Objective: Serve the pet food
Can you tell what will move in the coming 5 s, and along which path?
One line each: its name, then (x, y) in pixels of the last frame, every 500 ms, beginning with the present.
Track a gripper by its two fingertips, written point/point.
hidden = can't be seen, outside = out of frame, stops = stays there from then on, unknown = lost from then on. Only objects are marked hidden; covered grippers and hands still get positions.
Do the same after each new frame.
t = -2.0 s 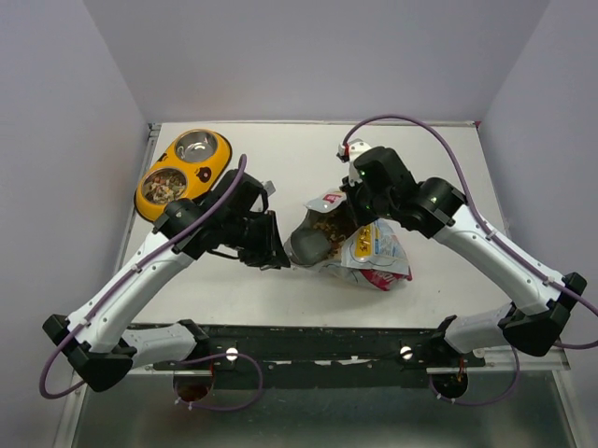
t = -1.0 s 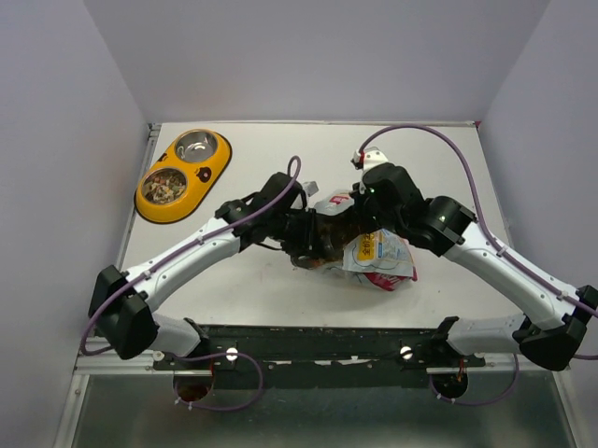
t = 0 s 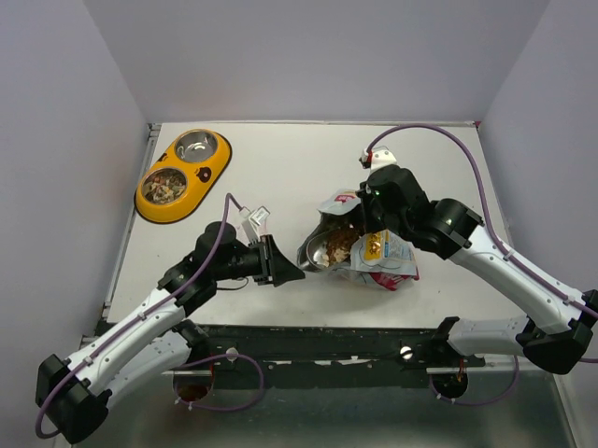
metal scoop: (325, 249) (328, 246) (324, 245) (313, 241) (303, 205) (269, 153) (213, 138) (190, 141) (185, 144) (180, 148) (175, 149)
robot's left gripper: (302, 274)/(305, 274) (306, 266)/(308, 265) (296, 272)/(298, 272) (282, 275)/(284, 275) (277, 250)/(279, 250) (263, 183)/(265, 181) (206, 164)/(207, 160) (180, 153)/(182, 149) (178, 165)/(180, 161) (170, 163)/(172, 159) (170, 160)/(173, 157)

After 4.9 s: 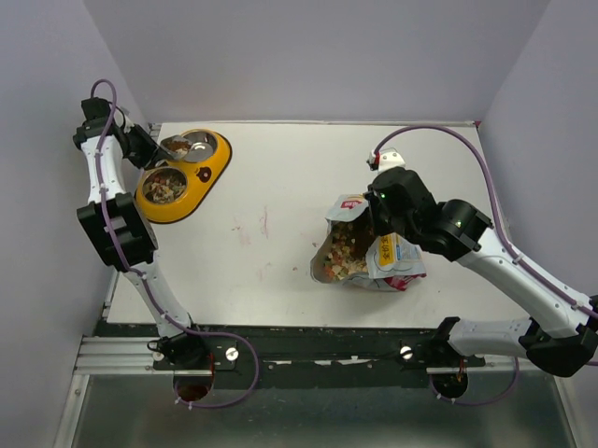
metal scoop: (174, 148) (179, 150) (184, 151) (192, 149) (197, 149) hidden (200, 146) (209, 154) (285, 208) (310, 256) (334, 247)
robot's left gripper: (169, 161)/(172, 157) (172, 160)/(176, 157) (176, 162)/(180, 160) (180, 158)/(185, 157) (180, 162)/(185, 162) (184, 154)/(189, 155) (180, 152)/(185, 152) (202, 179)/(207, 177) (259, 243)/(262, 243) (278, 292)/(282, 291) (311, 267)/(317, 266)

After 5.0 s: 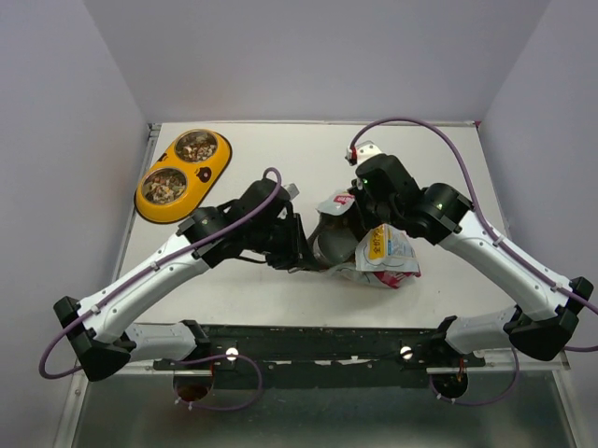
metal scoop: (334, 247) (327, 248) hidden (342, 241) (337, 238) (328, 239) (323, 240) (317, 239) (303, 229) (290, 175) (228, 142)
robot's left gripper: (311, 267)/(317, 266) (306, 269)/(312, 268) (333, 257)/(339, 256) (330, 264)/(334, 264) (315, 261)/(319, 261) (303, 268)/(306, 267) (305, 268)/(307, 267) (292, 269)/(293, 268) (276, 268)/(278, 268) (272, 217)/(274, 215) (228, 173)/(230, 169)
robot's right gripper: (359, 210)/(361, 209) (353, 214)/(354, 213) (348, 214)/(349, 214) (352, 212)/(354, 211) (355, 210)/(357, 210) (356, 209)/(358, 209) (357, 209)/(358, 208) (358, 209)/(360, 208) (360, 209)/(362, 209) (360, 209)/(362, 209) (365, 211)/(367, 211)

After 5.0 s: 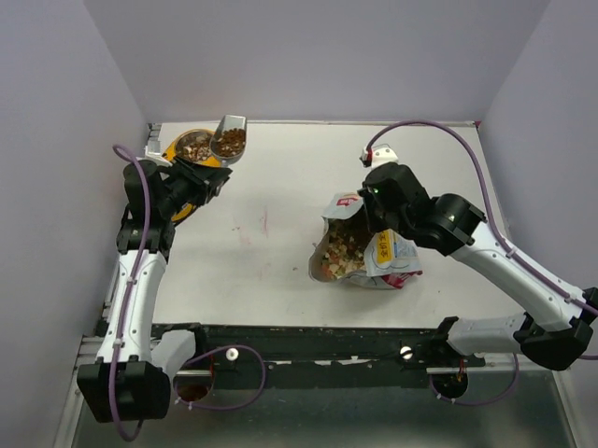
metal scoop: (228, 142) (165, 169) (159, 190) (154, 195) (148, 195) (148, 190) (151, 186) (155, 184) (163, 182) (164, 180) (194, 169)
robot's left gripper: (230, 173)/(231, 170) (173, 193)/(174, 189) (161, 212)/(163, 207) (154, 212)/(156, 208) (148, 208)/(150, 203) (147, 195)/(150, 191) (147, 190)/(152, 187) (150, 191)/(155, 189) (152, 189)/(158, 188) (155, 188)/(160, 187) (181, 187)/(187, 185)

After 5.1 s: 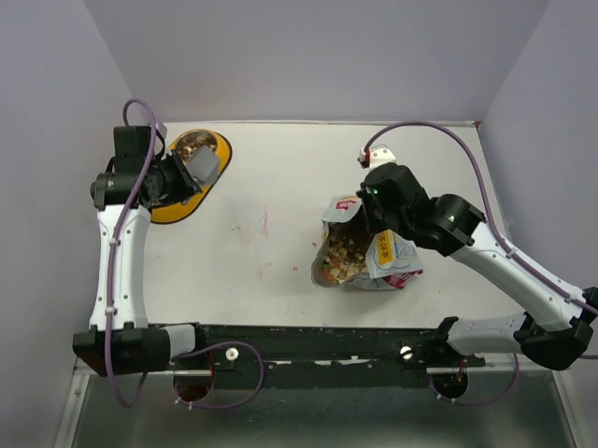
metal scoop: (202, 166) (250, 200) (233, 214) (222, 203) (219, 207) (215, 204) (215, 204) (215, 204) hidden hidden hidden
printed pet food bag: (363, 247) (360, 246) (361, 248) (361, 248) (361, 248) (361, 248) (361, 249) (362, 250) (334, 251) (295, 251) (293, 251)
robot's left gripper: (196, 192)/(202, 189) (240, 233)/(243, 231) (228, 240)/(231, 236) (217, 231)/(223, 223) (213, 240)/(226, 229) (307, 223)/(331, 227) (313, 232)/(339, 238) (330, 240)/(331, 240) (296, 225)/(296, 225) (273, 209)/(273, 209) (282, 200)/(282, 200)
robot's right gripper: (364, 212)/(365, 211) (363, 210)/(364, 209) (366, 211)/(368, 211) (364, 211)/(366, 211) (364, 211)/(366, 211) (363, 212)/(365, 211) (366, 213)/(368, 213) (366, 214)/(368, 214) (335, 226)/(337, 225) (306, 220)/(308, 219) (308, 237)/(333, 227)

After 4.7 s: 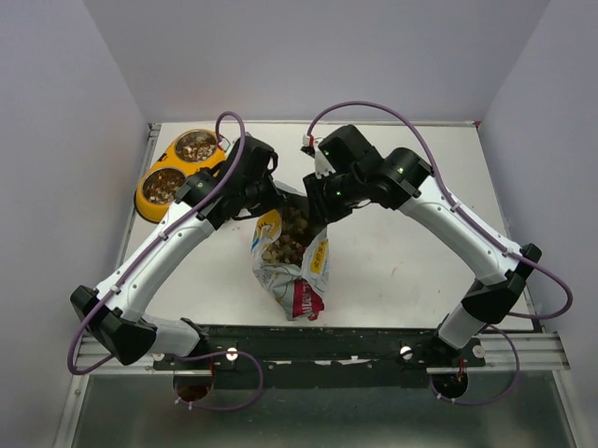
printed pet food bag: (292, 251) (294, 252) (294, 252) (295, 243) (294, 239) (294, 236) (294, 229) (295, 231) (297, 235) stops
robot's left gripper: (283, 201)/(283, 201) (287, 200)/(287, 200) (287, 197)/(287, 197) (270, 184)/(270, 184) (263, 176)/(263, 176) (262, 176)/(262, 176) (242, 145)/(263, 133) (241, 149)/(250, 146) (264, 161)/(262, 159) (273, 173)/(272, 173) (269, 171)/(269, 173)
robot's right gripper: (307, 226)/(318, 220) (306, 242)/(334, 236) (316, 254)/(326, 253) (320, 246)/(337, 238) (322, 264)/(347, 245) (311, 249)/(324, 239) (329, 244)/(331, 243) (326, 250)/(327, 249) (329, 252)/(330, 251) (329, 253)/(330, 252) (333, 250)/(334, 249)

